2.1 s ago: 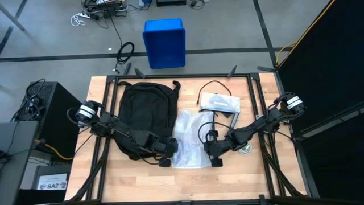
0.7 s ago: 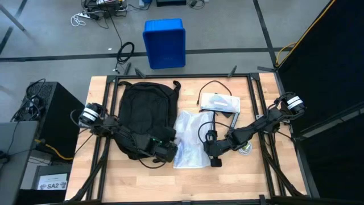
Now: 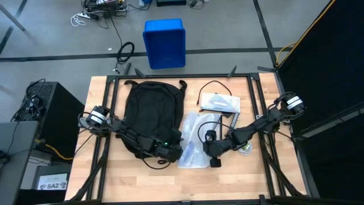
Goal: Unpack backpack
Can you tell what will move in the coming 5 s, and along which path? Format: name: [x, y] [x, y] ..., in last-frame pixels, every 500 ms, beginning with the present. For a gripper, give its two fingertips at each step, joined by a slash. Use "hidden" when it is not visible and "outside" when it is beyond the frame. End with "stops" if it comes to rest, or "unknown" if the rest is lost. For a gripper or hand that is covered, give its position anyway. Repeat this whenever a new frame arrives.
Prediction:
large white mesh zipper pouch: [200, 140] [200, 140] [201, 139] [201, 137] [197, 136] [194, 139] [194, 138] [194, 138] [190, 138] stops
robot's left gripper: [183, 139]/[182, 143] [186, 142]/[186, 142] [191, 142]/[191, 142] [183, 135]/[183, 135] [182, 133]/[182, 133] [176, 137]/[176, 137] [177, 138]/[177, 138] [178, 138]/[178, 138] [170, 136]/[170, 136] stops
robot's right gripper: [202, 151]/[202, 151] [202, 151]/[202, 151] [201, 151]/[201, 150] [206, 163]/[205, 158] [203, 158]/[203, 153] [206, 159]/[205, 152] [204, 149]/[204, 142] [203, 145]/[203, 141] [215, 139]/[215, 139] [221, 134]/[221, 134] [214, 143]/[214, 137]

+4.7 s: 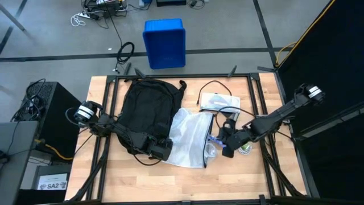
blue and white pen-like tube: [217, 141] hidden hidden [227, 113] [225, 114] [224, 115] stops
clear plastic bag with white coil: [209, 151] [208, 150] [209, 147] [211, 146] [212, 146] [212, 146] [212, 146] [213, 142] [220, 128] [223, 122] [223, 122]
robot's right gripper: [216, 139]/[216, 139] [213, 142]/[214, 134] [212, 134]/[212, 134] [224, 117]/[224, 117] [226, 114]/[228, 110] [217, 146]/[216, 137] [213, 147]/[214, 138] [210, 145]/[210, 144] [224, 126]/[224, 126] [227, 122]/[229, 117] [224, 124]/[229, 114]

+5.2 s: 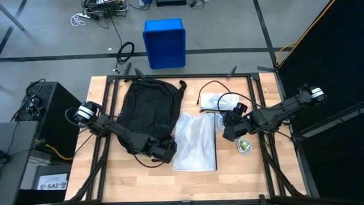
robot's left gripper: [175, 138]/[175, 141] [179, 139]/[178, 151] [180, 144]/[178, 158] [166, 134]/[168, 147] [161, 129]/[164, 142] stops
robot's right gripper: [223, 124]/[227, 114] [223, 123]/[226, 116] [220, 124]/[223, 118] [220, 126]/[222, 119] [214, 127]/[216, 121] [205, 128]/[206, 122] [197, 125]/[199, 118] [192, 124]/[193, 118] [187, 124]/[188, 119] [204, 154]/[204, 149] [212, 167]/[212, 163]

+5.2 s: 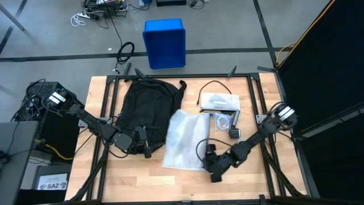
large white mesh zipper pouch: [187, 141] [184, 142] [183, 142] [183, 142] [184, 136] [184, 119] [184, 118] [184, 120] [184, 120] [183, 117] [181, 113]
robot's right gripper: [203, 167]/[202, 162] [185, 150]/[185, 146] [185, 115]/[186, 111] [178, 119]/[178, 110] [179, 109]/[179, 108] [192, 87]/[192, 87] [191, 92]/[194, 87] [190, 121]/[191, 112] [198, 140]/[196, 133] [197, 124]/[196, 116] [190, 119]/[190, 119]

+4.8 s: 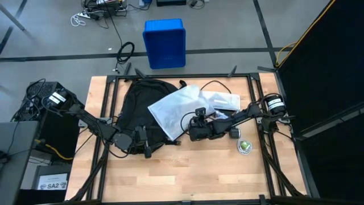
large white mesh zipper pouch: [181, 112] [181, 115] [187, 125] [187, 126] [187, 126] [186, 127] [185, 127] [180, 126] [177, 123] [179, 118] [180, 114]
clear plastic bag with white coil: [222, 123] hidden hidden hidden hidden hidden hidden hidden hidden [220, 131] [220, 132]
robot's right gripper: [193, 119]/[193, 118] [190, 123]/[190, 123] [193, 134]/[193, 134] [193, 135]/[193, 135] [193, 135]/[193, 135] [192, 136]/[192, 136] [192, 135]/[192, 135] [184, 135]/[184, 135] [182, 130]/[182, 130] [185, 127]/[185, 127] [182, 124]/[182, 124]

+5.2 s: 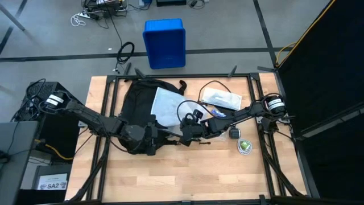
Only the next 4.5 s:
large white mesh zipper pouch: [179, 113] [178, 116] [177, 118] [175, 119] [174, 114] [186, 122] stops
robot's left gripper: [168, 129]/[168, 143] [172, 132]/[173, 145] [170, 125]/[171, 139] [168, 127]/[169, 140] [159, 120]/[162, 133] [159, 123]/[162, 135] [164, 129]/[165, 141] [170, 139]/[170, 152] [169, 133]/[170, 146] [169, 129]/[170, 140]
robot's right gripper: [182, 125]/[182, 125] [182, 127]/[182, 127] [180, 130]/[180, 130] [178, 126]/[178, 126] [173, 122]/[173, 122] [171, 122]/[171, 122] [171, 123]/[171, 123] [171, 125]/[171, 125] [171, 128]/[171, 128] [171, 130]/[171, 130]

